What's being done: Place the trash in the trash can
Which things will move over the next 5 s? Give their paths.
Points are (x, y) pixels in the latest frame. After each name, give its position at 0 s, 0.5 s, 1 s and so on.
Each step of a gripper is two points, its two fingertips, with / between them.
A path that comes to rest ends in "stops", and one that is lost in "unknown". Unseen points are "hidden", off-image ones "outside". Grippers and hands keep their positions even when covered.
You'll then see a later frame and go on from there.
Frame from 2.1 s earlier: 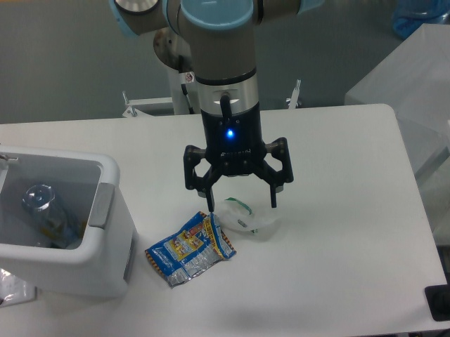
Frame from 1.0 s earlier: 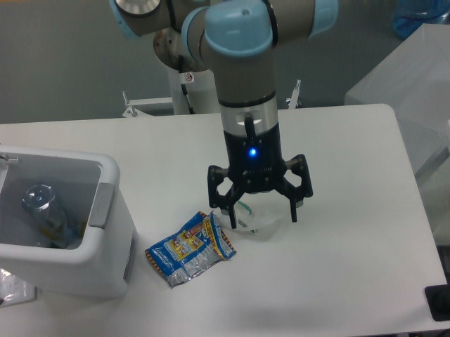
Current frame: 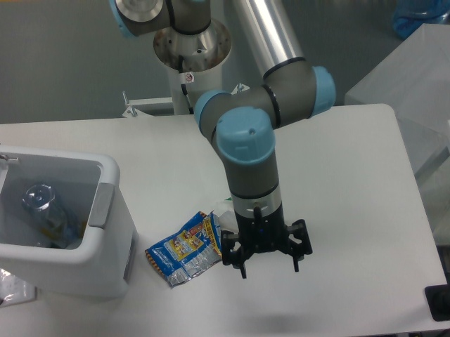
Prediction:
white plastic wrapper with green trim: (247, 218) hidden hidden (247, 218) (247, 218) (246, 218) (245, 217) (233, 225) (224, 232) (215, 236) (198, 236)
blue snack bag: (190, 249) (190, 249) (190, 249) (190, 249) (190, 249) (190, 249) (190, 249) (186, 262) (184, 270) stops
gripper: (299, 269)/(251, 277) (269, 254)/(231, 240) (268, 230)/(242, 204) (266, 222)/(243, 195) (259, 227)/(237, 200) (260, 232)/(237, 206) (257, 229)/(240, 210) (252, 224)/(248, 221) (251, 220)/(251, 220) (245, 232)/(245, 232) (229, 225)/(229, 225)

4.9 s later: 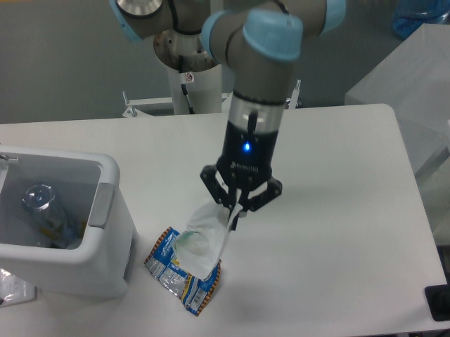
white plastic wrapper with green trim: (204, 239) (152, 207) (42, 197) (25, 203) hidden hidden hidden hidden hidden hidden hidden
gripper: (232, 228)/(232, 228) (189, 193)/(189, 193) (85, 183)/(84, 183) (61, 196)/(60, 195) (72, 218)/(49, 200) (81, 213)/(44, 190) (205, 225)/(154, 216) (237, 241)/(195, 240) (244, 256)/(206, 257) (242, 271)/(204, 273) (232, 271)/(194, 272)

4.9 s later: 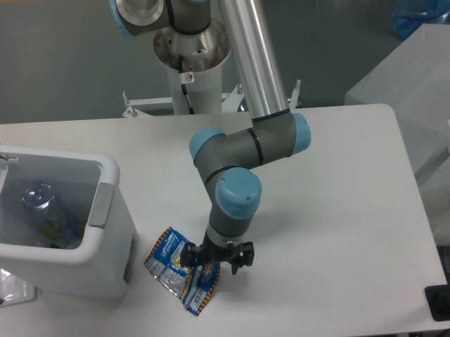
blue snack bag: (184, 270) (184, 270) (181, 268) (179, 267) (176, 266) (184, 269) (193, 277) (190, 271) (154, 244) (97, 207) (52, 196)
gripper: (233, 271)/(196, 272) (223, 270)/(186, 269) (221, 268)/(185, 267) (213, 268)/(190, 267) (205, 267)/(197, 267) (207, 264)/(204, 264) (222, 263)/(219, 263) (231, 253)/(226, 253) (192, 212)/(187, 212) (127, 184)/(122, 182) (71, 180)/(67, 178)

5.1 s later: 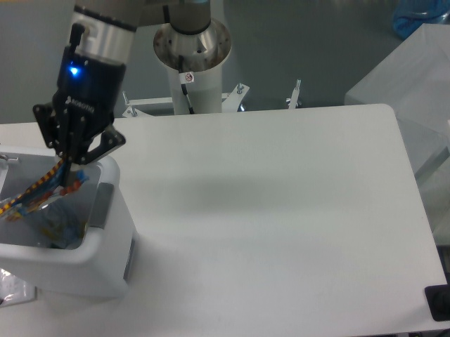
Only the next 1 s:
blue snack bag: (42, 193) (53, 215) (62, 223)
gripper: (68, 183)/(64, 181) (74, 197)/(34, 175) (118, 193)/(59, 173)

